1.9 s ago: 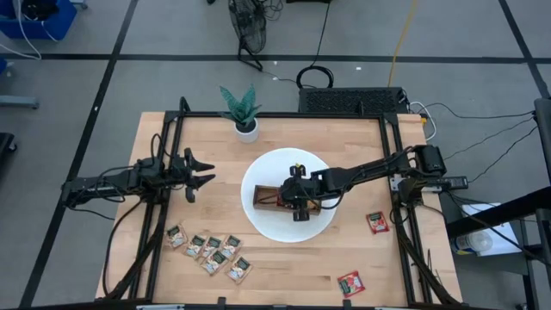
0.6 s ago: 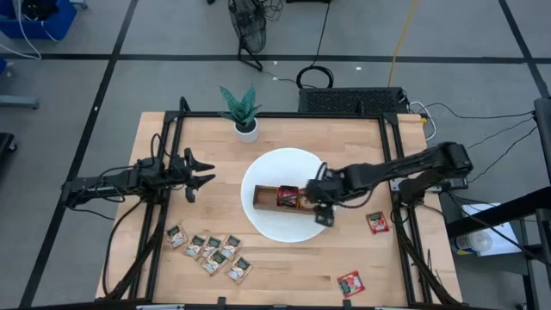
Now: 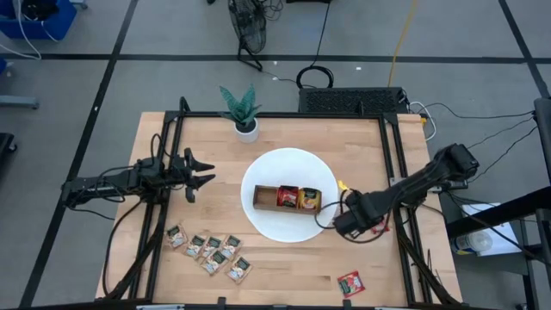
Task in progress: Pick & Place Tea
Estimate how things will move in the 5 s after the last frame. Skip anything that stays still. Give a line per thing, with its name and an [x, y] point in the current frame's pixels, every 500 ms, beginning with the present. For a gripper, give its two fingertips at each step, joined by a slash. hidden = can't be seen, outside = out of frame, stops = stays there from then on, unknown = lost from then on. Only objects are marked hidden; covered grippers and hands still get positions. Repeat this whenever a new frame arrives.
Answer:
red tea packet: [377, 222] [377, 222] [377, 222] hidden [311, 203] [302, 198] [291, 192] stops
robot's right gripper: [364, 221]/[375, 211] [373, 234]/[383, 226] [375, 229]/[380, 225] [361, 220]/[361, 220] [310, 214]/[310, 214] [288, 202]/[288, 202] [286, 199]/[288, 197] [279, 203]/[283, 196] [293, 192]/[293, 191] [297, 191]/[300, 184] [291, 194]/[293, 186]

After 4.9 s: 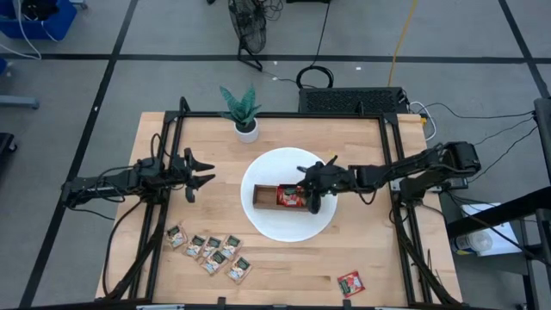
robot's right gripper: [292, 193]/[294, 185] [292, 194]/[292, 191] [289, 196]/[289, 196] [288, 200]/[288, 200] [286, 198]/[286, 198] [286, 193]/[286, 192] [286, 194]/[288, 187] [285, 193]/[289, 183] [293, 264]/[287, 254] [331, 288]/[331, 281] [366, 295]/[366, 295]

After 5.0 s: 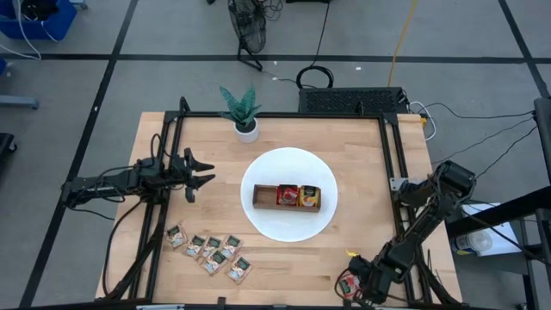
red tea packet: [350, 283] [350, 283] hidden hidden hidden hidden [298, 225] [288, 197] stops
robot's right gripper: [366, 296]/[366, 296] [337, 279]/[337, 279] [329, 264]/[329, 264] [334, 258]/[335, 254] [332, 262]/[334, 252] [332, 263]/[332, 262] [292, 227]/[292, 227] [280, 202]/[280, 202] [283, 197]/[283, 196] [282, 201]/[283, 196] [282, 202]/[284, 194]

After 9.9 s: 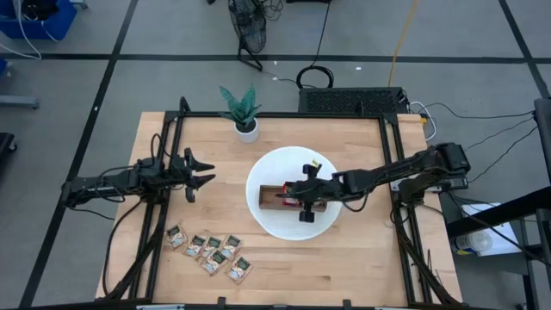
robot's left gripper: [216, 167]/[217, 175] [216, 167]/[217, 175] [216, 167]/[217, 175] [216, 167]/[217, 175] [216, 167]/[216, 175] [216, 170]/[216, 177] [192, 210]/[192, 210] [166, 242]/[166, 242] [177, 239]/[177, 239] [208, 216]/[208, 216] [216, 213]/[221, 221]
robot's right gripper: [288, 194]/[288, 194] [308, 190]/[308, 189] [334, 186]/[334, 186] [341, 181]/[341, 181] stops

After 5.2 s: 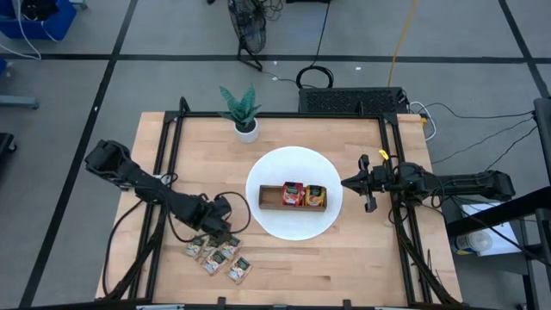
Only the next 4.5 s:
beige tea packet: hidden hidden hidden [260, 183] [269, 184] [271, 189] [271, 192] stops
robot's left gripper: [217, 215]/[224, 225] [215, 215]/[220, 224] [220, 221]/[221, 222] [257, 190]/[258, 191] [272, 188]/[272, 189] [274, 190]/[273, 194] [273, 188]/[273, 193] [265, 180]/[266, 185] stops

